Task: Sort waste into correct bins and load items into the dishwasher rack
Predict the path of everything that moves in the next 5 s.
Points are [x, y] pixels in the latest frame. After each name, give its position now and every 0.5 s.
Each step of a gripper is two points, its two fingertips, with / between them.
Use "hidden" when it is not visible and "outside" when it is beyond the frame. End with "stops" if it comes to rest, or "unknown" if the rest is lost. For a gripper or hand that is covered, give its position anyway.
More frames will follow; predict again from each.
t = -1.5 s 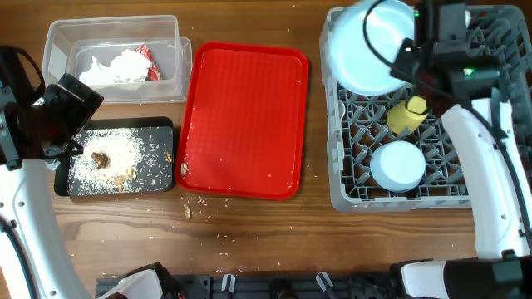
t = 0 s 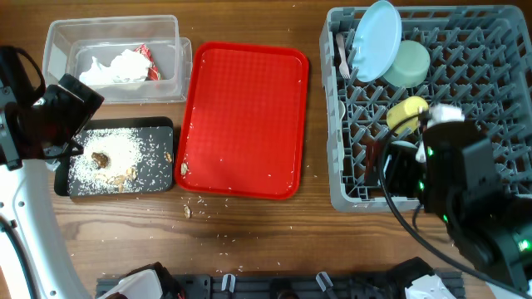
robot's left gripper: [62, 141]/[92, 98] [62, 141]/[92, 98] [62, 141]/[92, 98] [62, 141]/[92, 98] [62, 141]/[92, 98] [39, 145]/[76, 103] [100, 163]/[145, 151] [120, 153]/[163, 149] [138, 161]/[177, 157] stops
robot's right gripper: [368, 145]/[419, 153] [364, 141]/[413, 144] [384, 136]/[430, 136] [398, 144]/[443, 147] [390, 150]/[434, 153] stops

